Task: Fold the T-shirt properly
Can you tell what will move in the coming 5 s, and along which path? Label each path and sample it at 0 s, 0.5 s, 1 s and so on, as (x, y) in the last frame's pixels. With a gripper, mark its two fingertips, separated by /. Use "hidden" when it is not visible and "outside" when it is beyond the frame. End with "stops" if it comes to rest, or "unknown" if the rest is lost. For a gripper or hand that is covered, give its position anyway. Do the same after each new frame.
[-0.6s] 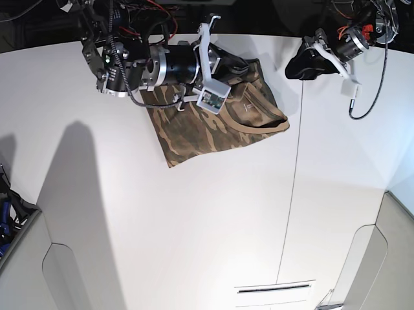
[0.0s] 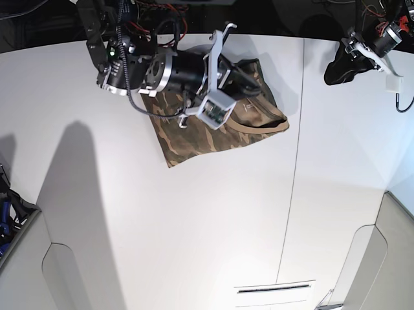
camouflage T-shirt: (214, 104) (214, 104) (214, 104) (214, 104) (214, 104) (211, 133) (216, 148) (222, 147) (228, 146) stops
robot's left gripper: (338, 81)/(328, 80) (338, 83)/(328, 82) (333, 87)/(328, 85) (245, 80)/(243, 79) (199, 56)/(197, 54) (216, 101)/(215, 100) (241, 158)/(240, 157) (262, 140)/(260, 139) (297, 69)/(295, 68) outside outside
robot's right gripper: (254, 94)/(253, 94) (234, 88)/(234, 88) (262, 94)/(262, 94) (198, 189)/(198, 189) (195, 168)/(195, 169) (195, 161)/(195, 161) (194, 132)/(194, 132) (183, 129)/(183, 129) (145, 64)/(145, 64) outside outside

